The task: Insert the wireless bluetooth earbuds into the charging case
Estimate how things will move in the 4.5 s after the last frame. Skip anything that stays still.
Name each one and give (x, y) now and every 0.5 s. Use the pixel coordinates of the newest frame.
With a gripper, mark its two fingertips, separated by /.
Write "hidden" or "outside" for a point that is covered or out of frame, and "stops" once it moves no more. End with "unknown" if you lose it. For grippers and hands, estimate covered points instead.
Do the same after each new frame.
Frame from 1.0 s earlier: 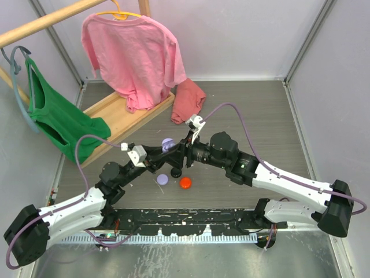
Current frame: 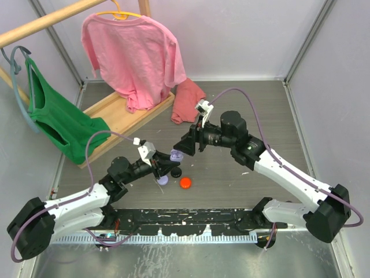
purple earbud charging case: (176, 155) (179, 153) (180, 154) (183, 155) (185, 160) (187, 164) stops
robot's left gripper: (177, 158)/(179, 162) (182, 156)/(183, 160) (183, 155)/(184, 158) (183, 157)/(185, 158) (186, 160)/(189, 160) (186, 169)/(189, 169) (177, 168)/(191, 168) (151, 153)/(170, 154) (112, 150)/(132, 153) (106, 152)/(127, 155)
robot's right gripper: (174, 147)/(181, 138) (173, 158)/(177, 152) (176, 156)/(180, 150) (188, 145)/(198, 140) (211, 142)/(226, 139) (221, 142)/(238, 140) (226, 143)/(244, 142) (237, 141)/(259, 141) (249, 140)/(273, 143) (253, 140)/(276, 143)

